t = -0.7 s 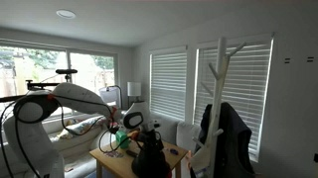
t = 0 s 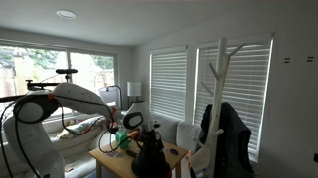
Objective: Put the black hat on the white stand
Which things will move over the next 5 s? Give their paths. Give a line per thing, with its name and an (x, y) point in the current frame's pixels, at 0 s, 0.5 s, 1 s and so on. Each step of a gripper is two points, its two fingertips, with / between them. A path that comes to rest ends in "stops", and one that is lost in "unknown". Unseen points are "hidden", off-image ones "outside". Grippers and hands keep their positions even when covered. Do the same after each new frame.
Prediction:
black hat: (151, 165) (151, 165) (151, 165) (151, 165) (151, 165) (151, 165) (151, 165) (150, 164) (151, 157) (154, 147) (156, 137)
gripper: (161, 155)/(151, 153) (161, 156)/(152, 152) (158, 161)/(150, 155) (158, 162)/(150, 155) (158, 164)/(150, 157) (157, 167)/(151, 159) (156, 164)/(154, 160) (155, 161)/(155, 160) (156, 152)/(155, 151) (156, 142)/(155, 141) (156, 129)/(156, 128)

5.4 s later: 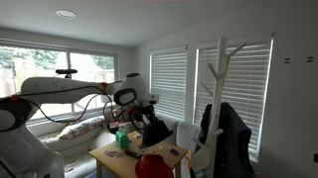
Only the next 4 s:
black hat: (156, 133) (162, 119) (168, 104) (173, 98) (179, 92) (186, 86) (191, 88) (194, 93) (198, 98)
gripper: (156, 128)/(156, 127) (162, 113)/(161, 113) (166, 98)/(165, 98) (168, 95)/(168, 94) (174, 84)/(173, 84) (178, 83)/(178, 82) (184, 90)/(184, 89) (186, 94)/(185, 88) (178, 93)/(176, 82)

